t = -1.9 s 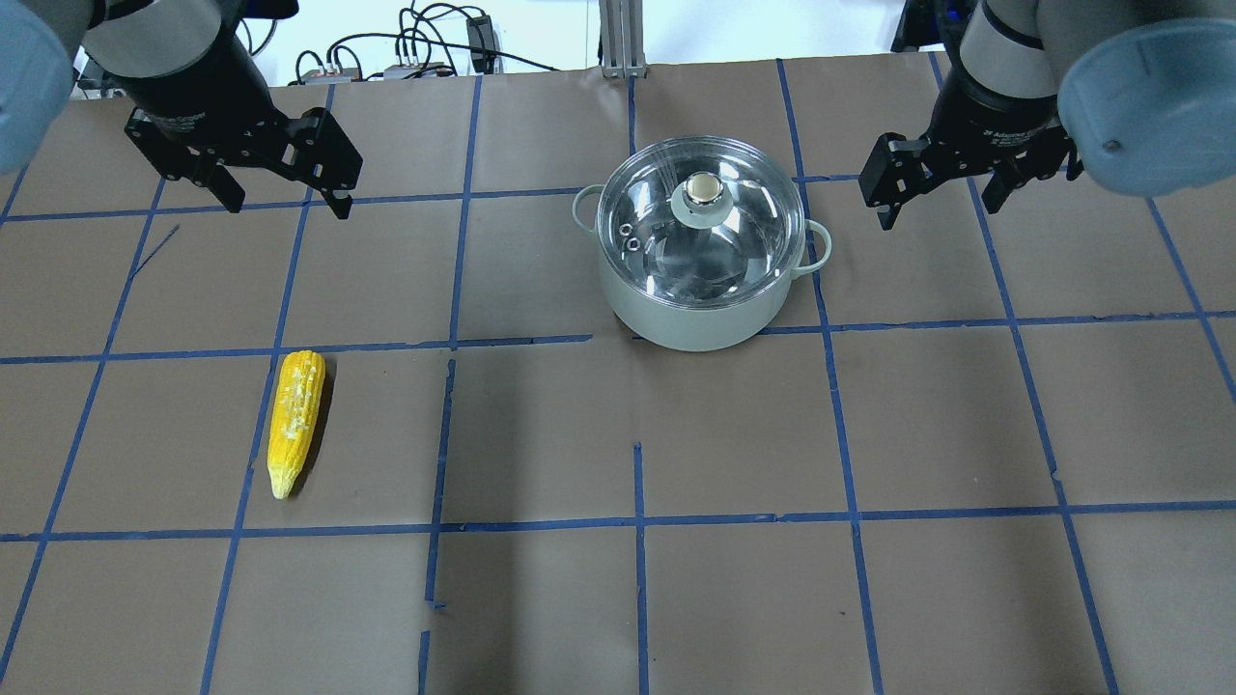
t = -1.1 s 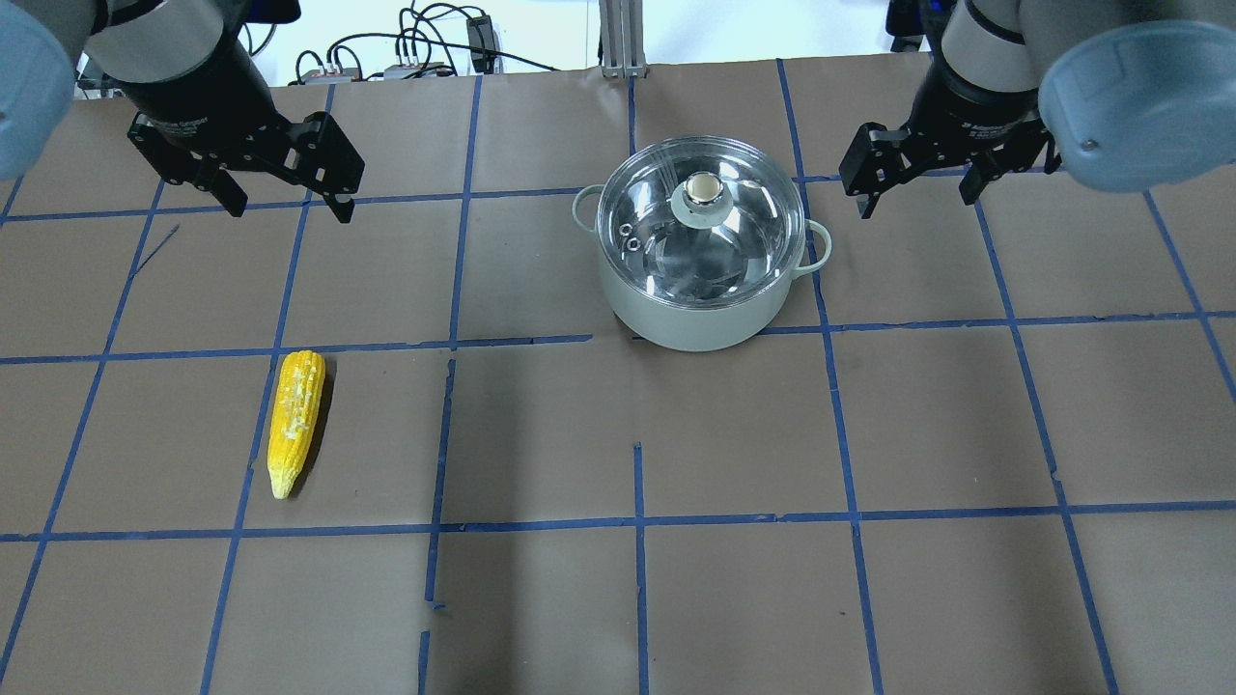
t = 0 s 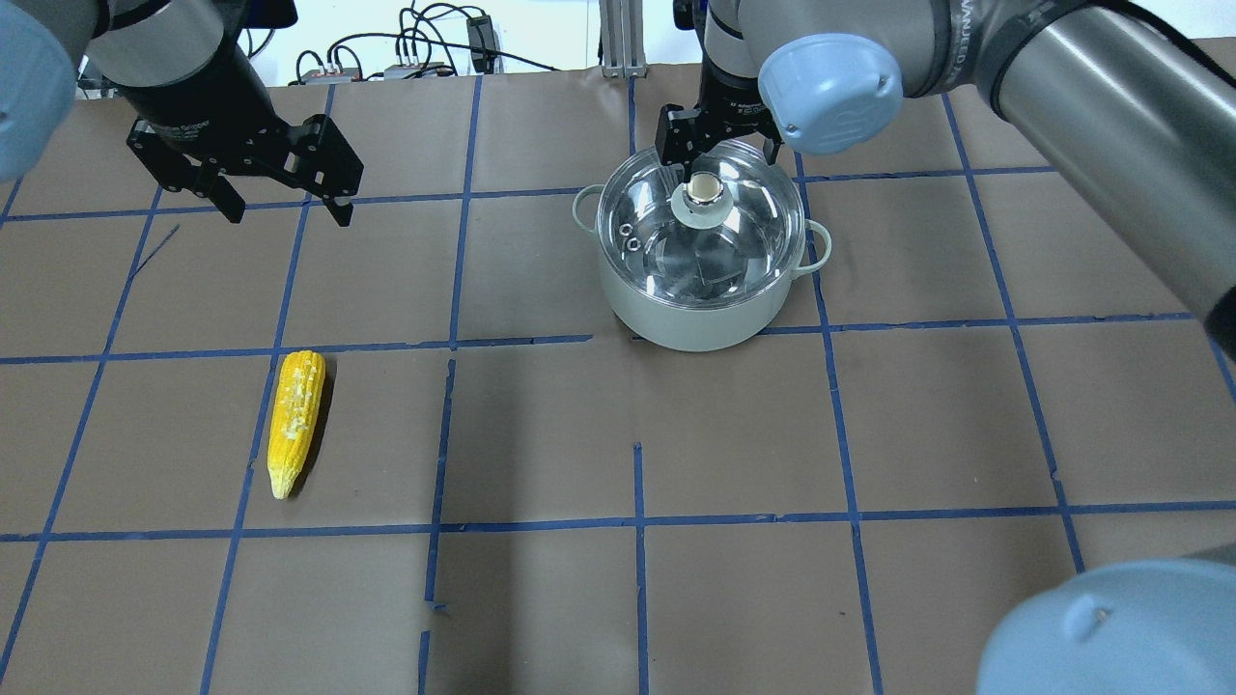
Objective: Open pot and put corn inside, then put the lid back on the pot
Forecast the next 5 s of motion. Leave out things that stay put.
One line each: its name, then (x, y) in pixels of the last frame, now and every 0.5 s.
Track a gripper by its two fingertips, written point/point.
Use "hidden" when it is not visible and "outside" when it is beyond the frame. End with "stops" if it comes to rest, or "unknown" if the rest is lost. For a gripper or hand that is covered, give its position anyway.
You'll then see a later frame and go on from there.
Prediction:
glass pot lid: (701, 220) (701, 220) (701, 220) (705, 220) (715, 213) (750, 208) (828, 229) (906, 250) (925, 254) stops
yellow corn cob: (296, 421) (296, 421) (296, 421) (296, 421) (296, 421) (296, 421) (296, 421) (296, 421) (297, 417) (303, 397) (380, 352)
robot's left gripper: (244, 215)/(344, 218) (245, 216)/(344, 218) (245, 217)/(344, 219) (244, 217)/(343, 220) (238, 210)/(337, 212) (220, 263)/(308, 266) (243, 339)/(316, 346) (262, 383)/(327, 390) (275, 394)/(326, 400) (286, 385)/(309, 387) (359, 309)/(379, 310)
robot's right gripper: (690, 176)/(767, 160) (683, 189)/(753, 174) (680, 198)/(740, 183) (690, 201)/(731, 191) (697, 193)/(737, 182) (731, 171)/(775, 157) (850, 202)/(900, 188) (908, 226)/(959, 215) (912, 224)/(964, 213) (912, 232)/(965, 224) (912, 231)/(967, 227)

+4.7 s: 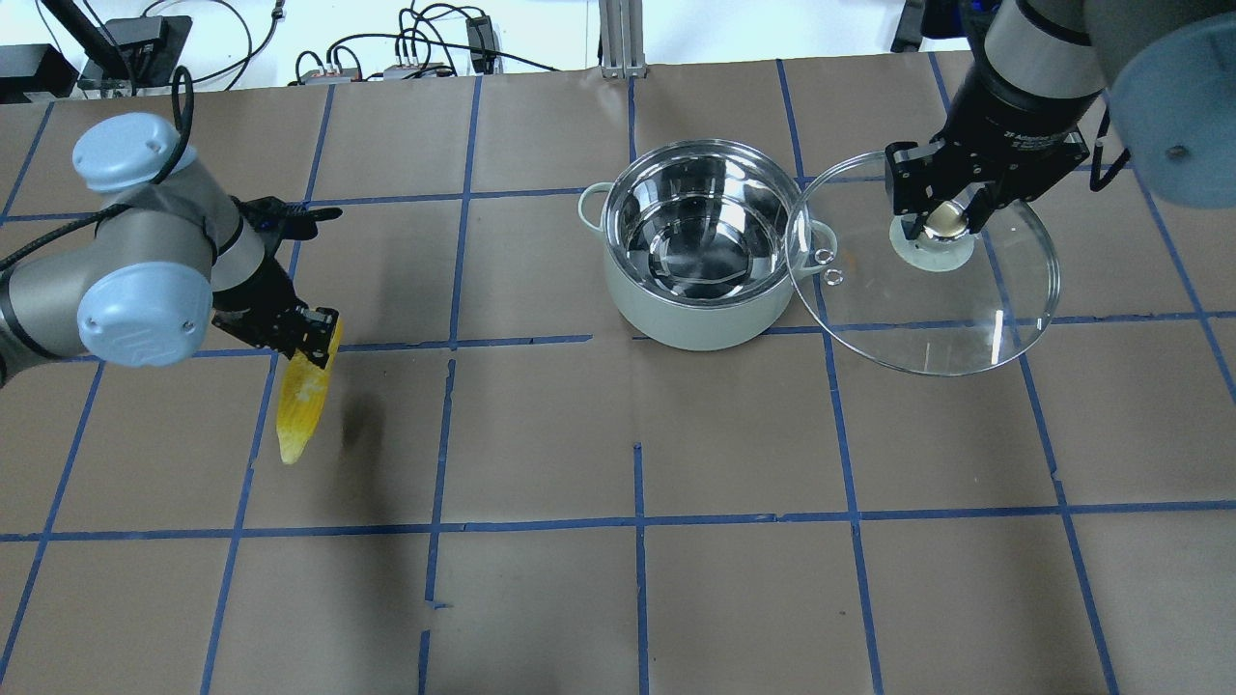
glass pot lid: (925, 261) (925, 259) (925, 258) (926, 256) (927, 255) (919, 248) (909, 239) (873, 227) (785, 206) (735, 203) (716, 213)
yellow corn cob: (305, 388) (441, 323) (577, 258) (660, 223) (683, 226) (688, 231) stops
robot's left gripper: (304, 359)/(323, 360) (419, 273)/(439, 272) (577, 200)/(597, 197) (653, 190)/(673, 188) (671, 192)/(689, 191) (655, 202)/(711, 198) (608, 173)/(681, 169) (455, 186)/(535, 187) (329, 205)/(423, 206) (289, 195)/(389, 195) (275, 189)/(374, 190)
robot's right gripper: (911, 231)/(965, 225) (912, 231)/(966, 227) (910, 227)/(964, 223) (911, 226)/(965, 222) (912, 225)/(966, 220) (911, 227)/(965, 222) (909, 223)/(963, 218) (861, 199)/(914, 190) (765, 178)/(812, 166) (717, 174)/(760, 164) (703, 185)/(743, 175)

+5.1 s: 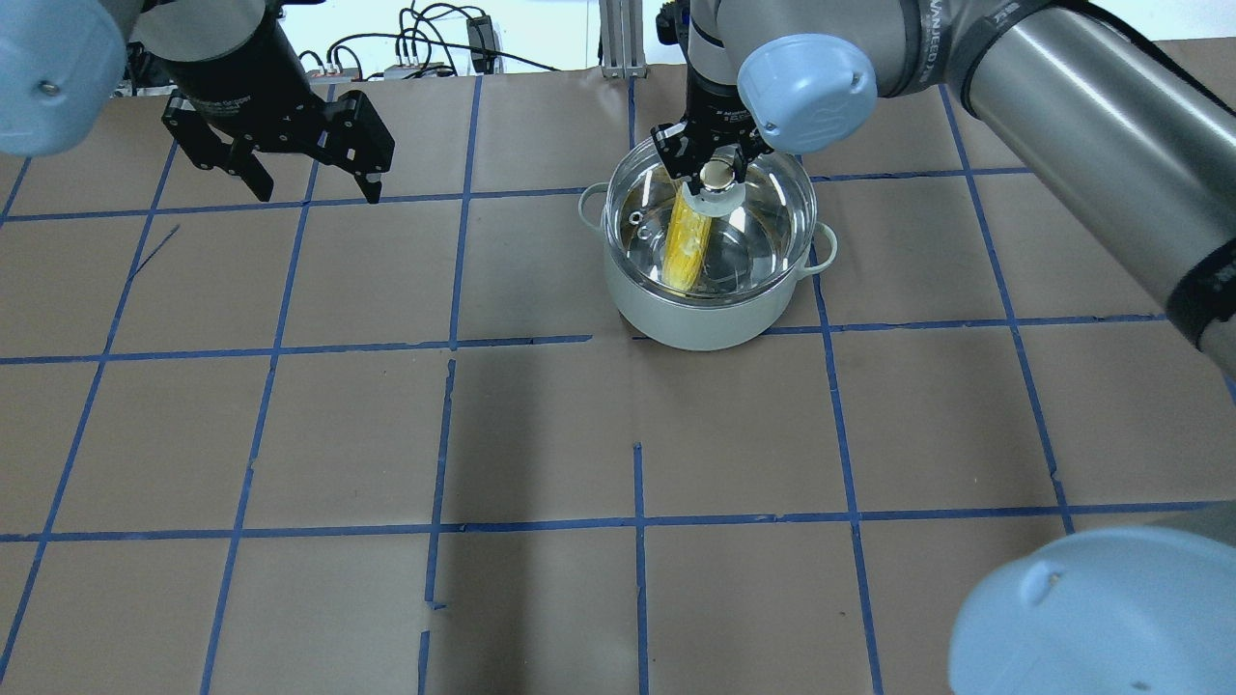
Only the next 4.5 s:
robot's right gripper: (698, 188)/(737, 178) (692, 193)/(732, 182) (690, 195)/(729, 184) (689, 199)/(728, 188) (689, 198)/(727, 187) (677, 189)/(736, 173) (698, 160)/(775, 138) (827, 132)/(922, 105) (899, 191)/(1002, 169) (895, 211)/(995, 190)

